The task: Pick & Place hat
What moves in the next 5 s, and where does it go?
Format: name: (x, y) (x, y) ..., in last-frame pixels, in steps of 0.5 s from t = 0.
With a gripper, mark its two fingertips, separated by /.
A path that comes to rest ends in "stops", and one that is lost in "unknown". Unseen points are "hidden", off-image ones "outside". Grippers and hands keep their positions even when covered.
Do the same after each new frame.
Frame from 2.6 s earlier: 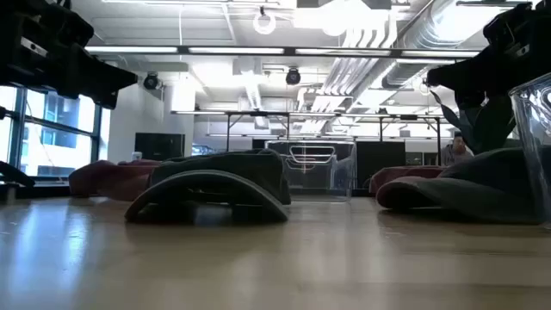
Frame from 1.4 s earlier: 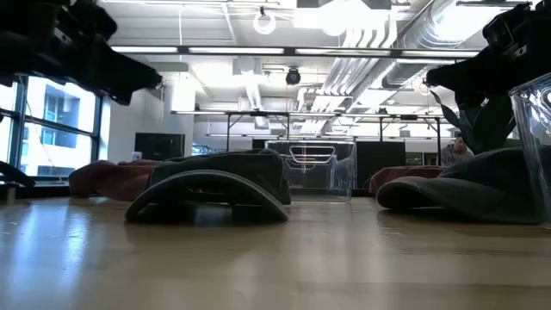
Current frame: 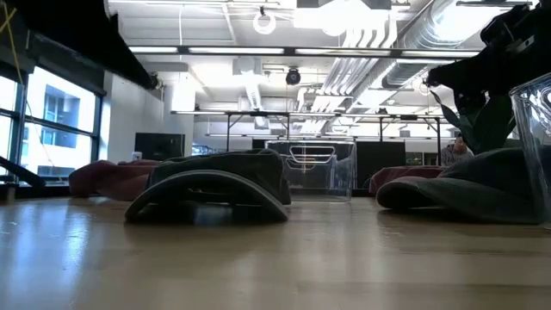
black baseball cap: (209, 185) (209, 185) (211, 180) (211, 158) (207, 132) (207, 116) (207, 101) (227, 110) (261, 135) (290, 152) (295, 140)
robot's left gripper: (155, 87)/(153, 83) (230, 143)/(205, 166) (228, 146)/(215, 183) (199, 135)/(199, 137) outside (132, 33)/(132, 33) outside (210, 4)/(210, 4) (211, 96)/(211, 96) (240, 76)/(240, 76) (254, 62)/(255, 57)
robot's right gripper: (429, 77)/(428, 77) (428, 76)/(428, 76) (428, 77)/(428, 77) (428, 76)/(428, 76) (428, 75)/(428, 76) (427, 55)/(427, 55) (423, 55)/(423, 55) (419, 41)/(419, 41) (393, 43)/(392, 44) (291, 71)/(294, 76) (279, 98)/(279, 99)

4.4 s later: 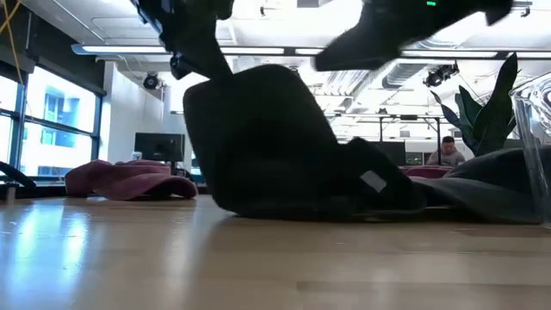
black baseball cap: (288, 155) (294, 142) (300, 130) (312, 125) (325, 122) (296, 139) (281, 144) (285, 125) (290, 105) (294, 99) (294, 103)
robot's left gripper: (236, 81)/(236, 81) (247, 70)/(248, 68) (222, 32)/(226, 21) (241, 34)/(256, 29) (283, 57)/(292, 46) (268, 84)/(268, 84) (252, 91)/(252, 91) (245, 43)/(245, 43) (254, 32)/(254, 32) (266, 25)/(266, 25) (252, 42)/(252, 42)
robot's right gripper: (310, 62)/(310, 68) (278, 98)/(278, 98) (299, 80)/(299, 81) (328, 68)/(328, 69) (329, 76)/(329, 77) (334, 84)/(336, 89) (351, 70)/(350, 70) (294, 119)/(294, 119) (288, 133)/(288, 133) (283, 115)/(283, 115) (278, 99)/(278, 99)

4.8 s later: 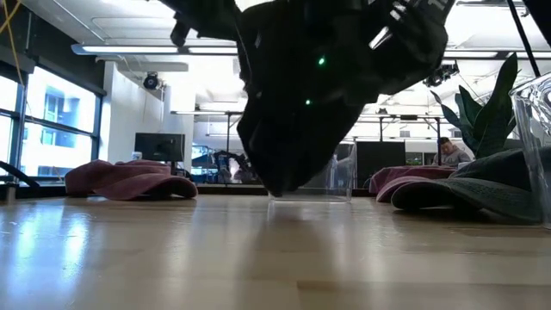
black baseball cap: (298, 96) (288, 112) (284, 121) (280, 131) (282, 131) (287, 140) (286, 125) (285, 115) (291, 147) (296, 160) (298, 170)
robot's left gripper: (256, 39)/(256, 39) (244, 51)/(244, 51) (241, 74)/(241, 74) (241, 79)/(241, 79) (242, 79)/(242, 79) (242, 99)/(242, 99) (245, 103)/(252, 93) (222, 115)/(228, 107) (189, 106)/(180, 102) (246, 83)/(242, 76) (276, 171)/(287, 174)
robot's right gripper: (277, 109)/(277, 109) (266, 85)/(271, 75) (297, 105)/(292, 99) (330, 194)/(312, 179) (315, 192)/(313, 190) (339, 129)/(338, 129) (298, 85)/(298, 87) (314, 67)/(314, 69) (329, 74)/(328, 76) (313, 123)/(313, 125) (333, 143)/(334, 147)

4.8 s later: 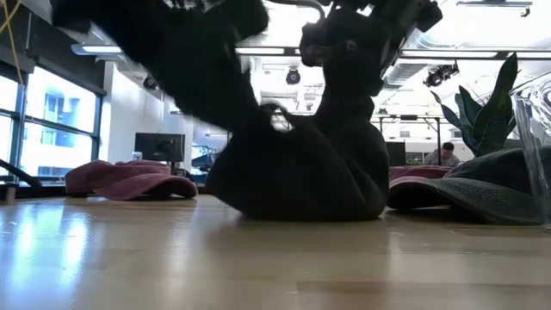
black baseball cap: (300, 168) (296, 174) (292, 179) (288, 185) (280, 185) (282, 183) (294, 176) (307, 174) (312, 174) (323, 185) (337, 187)
robot's left gripper: (281, 154)/(288, 156) (262, 180)/(274, 184) (289, 156)/(301, 156) (285, 171)/(297, 176) (286, 170)/(299, 175) (296, 175)/(309, 180) (268, 187)/(279, 195) (301, 157)/(314, 161) (326, 200)/(338, 208) (263, 125)/(271, 136) (236, 114)/(229, 133)
robot's right gripper: (315, 134)/(316, 137) (341, 114)/(343, 119) (372, 146)/(370, 143) (359, 182)/(369, 188) (363, 169)/(369, 184) (340, 159)/(350, 168) (359, 137)/(361, 138) (365, 135)/(365, 135) (368, 133)/(369, 133) (391, 170)/(393, 172) (417, 143)/(421, 150)

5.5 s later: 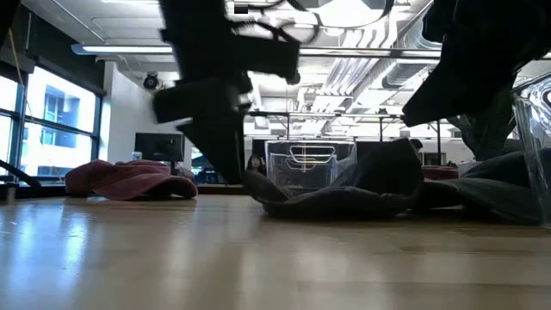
black baseball cap: (337, 187) (329, 185) (325, 185) (290, 186) (267, 183) (265, 177) (265, 171) (264, 145) (259, 118) (256, 94) (254, 74)
robot's left gripper: (240, 174)/(237, 185) (223, 155)/(228, 169) (228, 120)/(235, 130) (247, 181)/(252, 194) (175, 99)/(178, 112) (199, 159)/(201, 172) (230, 157)/(231, 169) (236, 149)/(238, 155) (235, 139)/(235, 139) (215, 158)/(215, 158) (219, 121)/(219, 121)
robot's right gripper: (405, 113)/(405, 123) (409, 119)/(408, 129) (383, 144)/(386, 146) (379, 171)/(379, 171) (322, 118)/(322, 119) (349, 146)/(339, 140) (330, 181)/(328, 178) (328, 132)/(327, 131) (331, 108)/(330, 107) (339, 89)/(338, 87) (346, 58)/(344, 55)

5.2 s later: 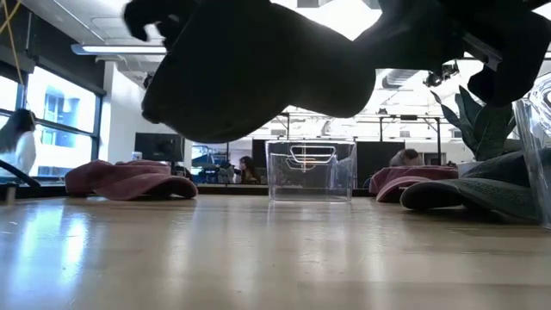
black baseball cap: (254, 65) (256, 74) (258, 81) (258, 108) (269, 79) hidden hidden hidden hidden hidden hidden
robot's left gripper: (241, 115)/(241, 115) (261, 120)/(261, 120) (253, 134)/(253, 134) (219, 24)/(218, 24) (143, 43)/(143, 43) (207, 59)/(207, 59) outside outside outside outside outside
robot's right gripper: (346, 58)/(345, 58) (352, 56)/(351, 55) (352, 57)/(350, 55) (332, 86)/(331, 86) (365, 46)/(364, 46) outside outside outside outside outside outside/(403, 2)

